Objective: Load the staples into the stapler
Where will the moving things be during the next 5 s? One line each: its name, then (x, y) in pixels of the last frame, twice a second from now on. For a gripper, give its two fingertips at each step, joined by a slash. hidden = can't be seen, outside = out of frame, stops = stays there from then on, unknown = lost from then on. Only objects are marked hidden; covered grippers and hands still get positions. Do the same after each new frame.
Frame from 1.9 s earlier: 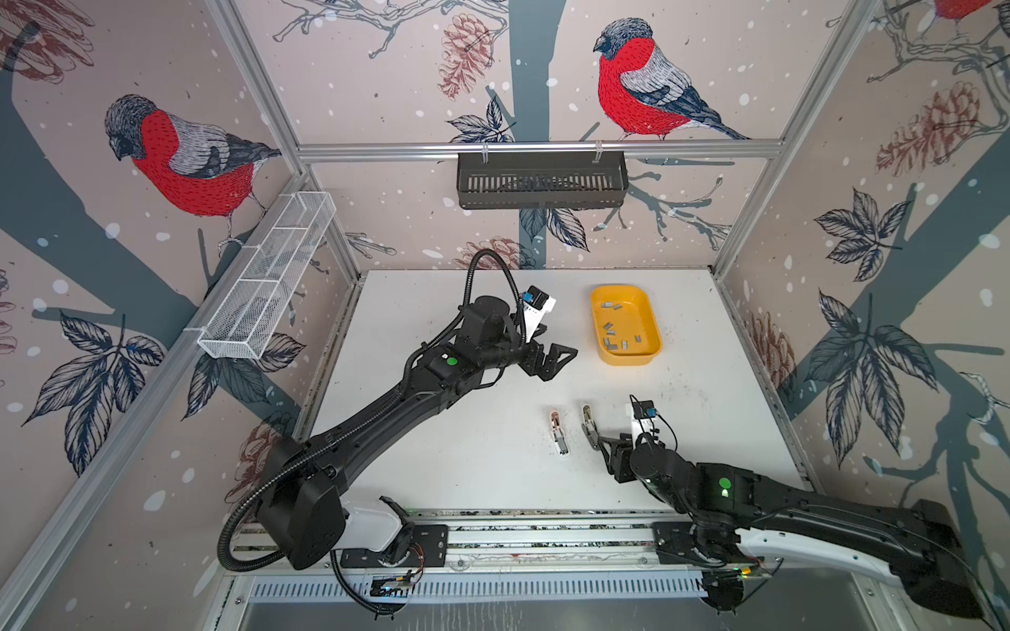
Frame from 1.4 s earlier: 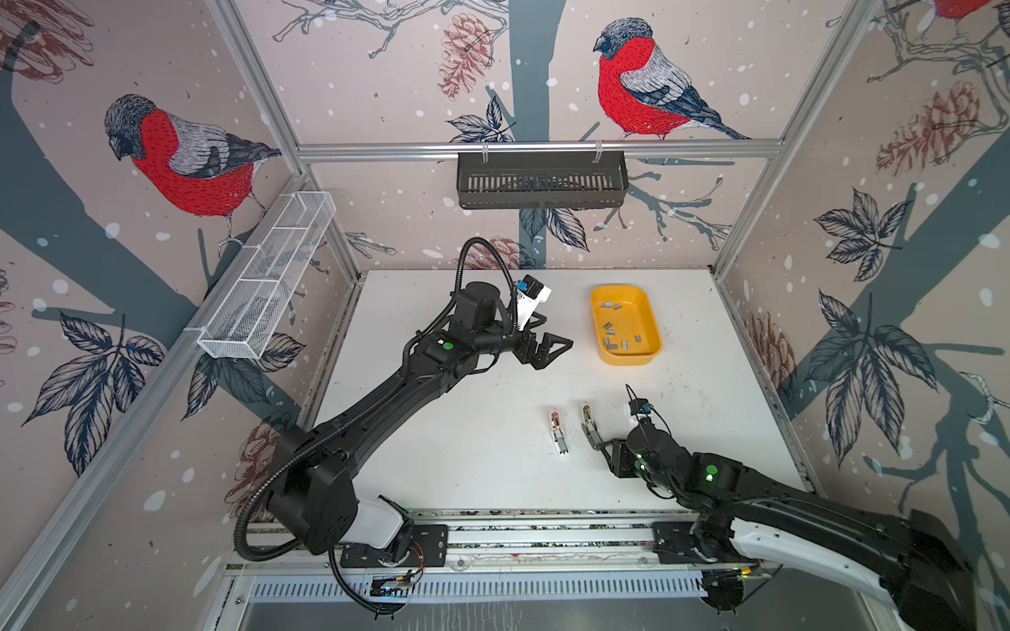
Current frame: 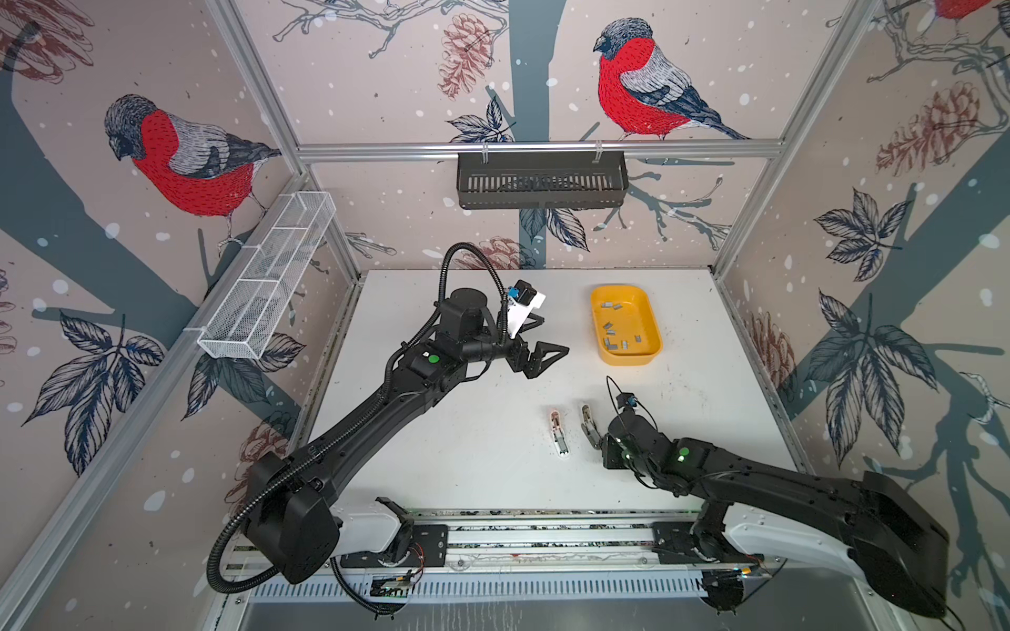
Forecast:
robot's left gripper: (544, 321)/(567, 350) (544, 321)/(567, 350) (545, 322)/(568, 351) (536, 333)/(566, 351) (527, 397)/(558, 406) (551, 400)/(584, 407) (565, 409)/(599, 413) (566, 414)/(601, 415) (566, 419)/(601, 419) (569, 421)/(603, 420) (584, 419)/(616, 419)

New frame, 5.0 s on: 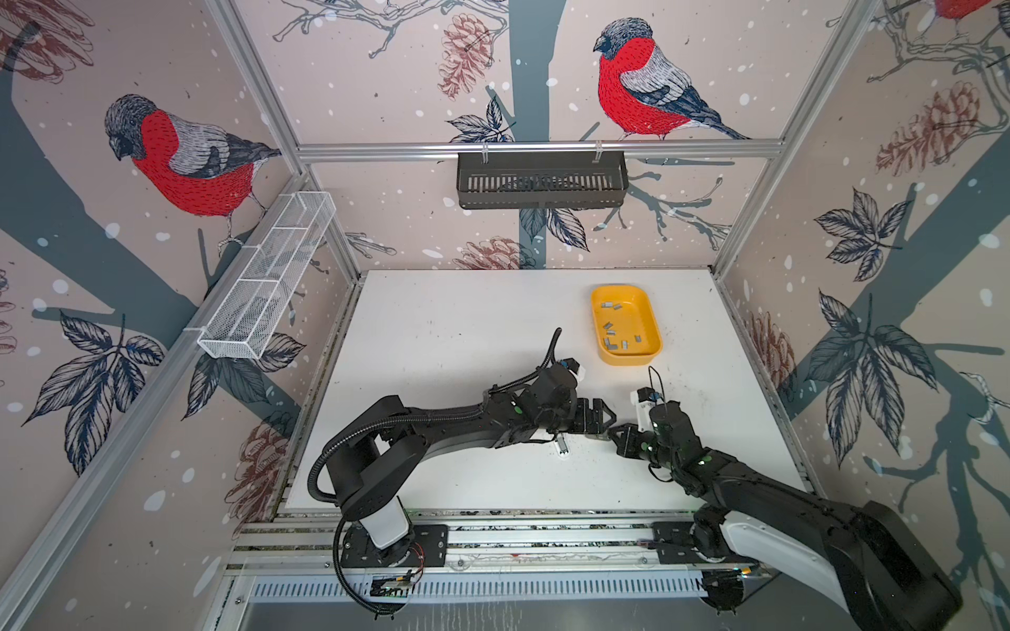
robot's left gripper: (583, 419)/(616, 419) (598, 425)/(629, 426) (588, 403)/(620, 410) (528, 395)/(559, 409) (511, 400)/(542, 415) (517, 406)/(546, 421) (524, 409)/(553, 424) (548, 416)/(577, 440) (586, 407)/(609, 444) (596, 420)/(604, 449) (590, 421)/(596, 444)
robot's right gripper: (609, 432)/(611, 432) (610, 430)/(613, 431) (618, 420)/(625, 422) (616, 413)/(626, 415) (602, 428)/(613, 428) (611, 426)/(618, 427) (611, 427)/(615, 428) (611, 423)/(617, 424) (623, 412)/(637, 415) (633, 410)/(649, 413) (634, 410)/(649, 413)

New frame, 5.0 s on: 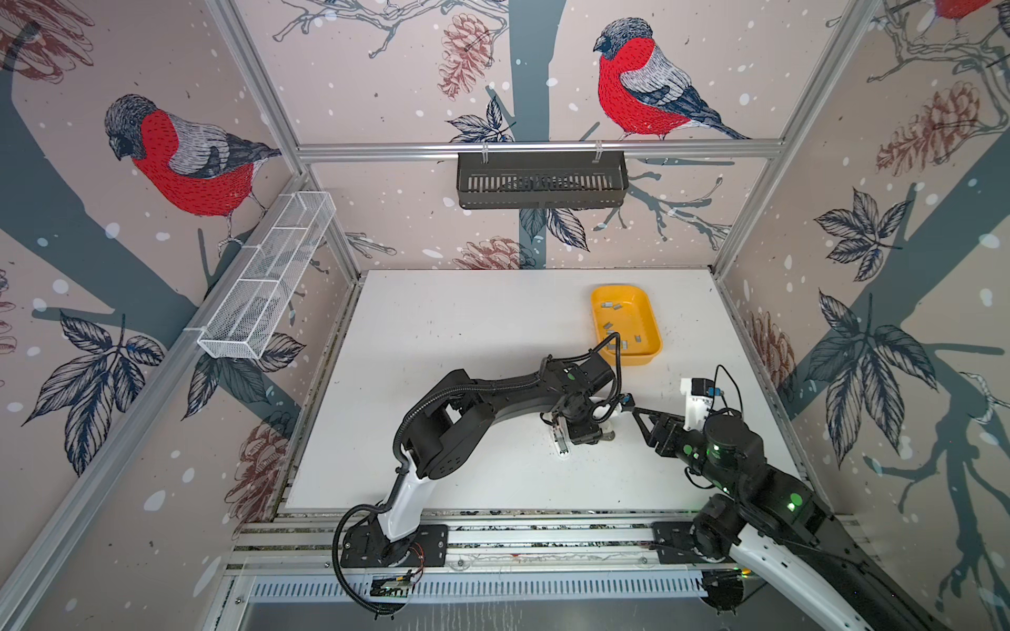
beige mini stapler: (600, 431) (600, 431) (600, 432) (601, 435) (594, 412) (587, 388) (573, 381) (558, 374) stops
robot's left gripper: (590, 421)/(596, 444) (596, 424)/(599, 442) (595, 429)/(598, 445) (596, 433)/(598, 443) (591, 405)/(594, 416) (580, 384)/(584, 395) (563, 372)/(568, 383) (546, 369)/(553, 379) (556, 372)/(562, 382) (560, 378)/(565, 388) (560, 380)/(566, 390)
robot's right gripper: (634, 410)/(649, 413) (633, 411)/(648, 414) (633, 411)/(648, 414) (633, 411)/(648, 414) (633, 412)/(647, 415) (639, 412)/(653, 413) (631, 416)/(647, 417) (595, 393)/(612, 396) (573, 377)/(592, 381) (563, 368)/(582, 372) (565, 366)/(582, 371)

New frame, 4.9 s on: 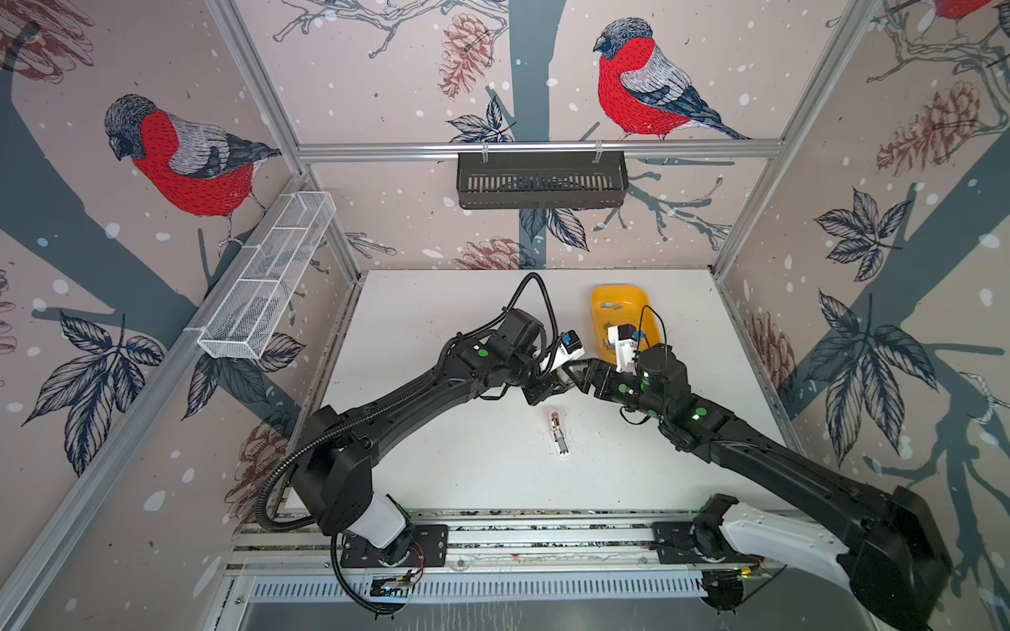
beige mini stapler: (563, 375) (563, 375) (563, 375) (563, 375) (563, 375) (568, 378) (575, 385) (581, 393) (586, 401) stops
robot's left gripper: (561, 380)/(566, 390) (559, 380)/(564, 391) (559, 381)/(564, 391) (559, 380)/(564, 391) (559, 380)/(565, 391) (559, 383)/(565, 393) (587, 385)/(592, 395) (585, 392)/(590, 402) (584, 403)/(589, 412) (581, 398)/(589, 413) (563, 397)/(573, 412)
robot's right gripper: (564, 366)/(582, 371) (566, 367)/(579, 371) (566, 368)/(577, 373) (569, 368)/(577, 373) (569, 367)/(578, 372) (579, 372)/(591, 377) (614, 395)/(632, 398) (615, 409)/(643, 415) stops

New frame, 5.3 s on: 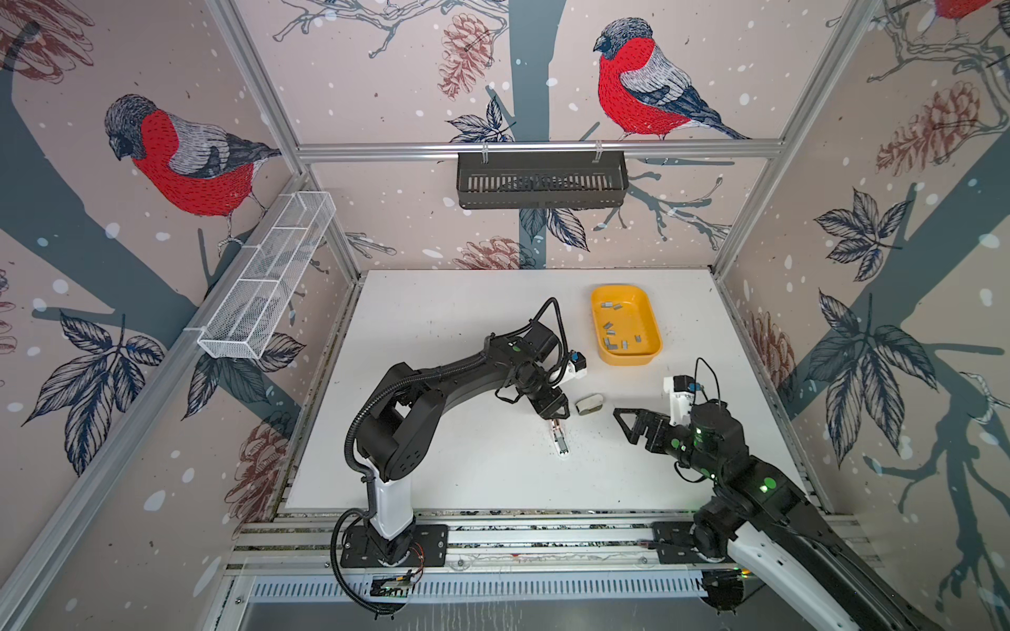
pink mini stapler: (559, 431) (559, 431) (554, 430) (544, 428) (515, 419) stops
robot's left gripper: (559, 403)/(568, 418) (555, 411)/(563, 423) (553, 416)/(559, 424) (540, 410)/(545, 416) (504, 409)/(511, 412) (490, 414)/(499, 414) (479, 414)/(496, 413) (491, 412)/(500, 412) (502, 416)/(509, 416) (505, 415)/(513, 416) (514, 414)/(522, 416)
robot's right gripper: (615, 412)/(643, 418) (615, 411)/(642, 418) (614, 412)/(642, 419) (614, 414)/(642, 420) (611, 413)/(638, 419) (611, 411)/(637, 417) (610, 414)/(637, 419) (610, 415)/(636, 421) (606, 422)/(622, 426) (561, 428)/(569, 428) (535, 421)/(541, 421)

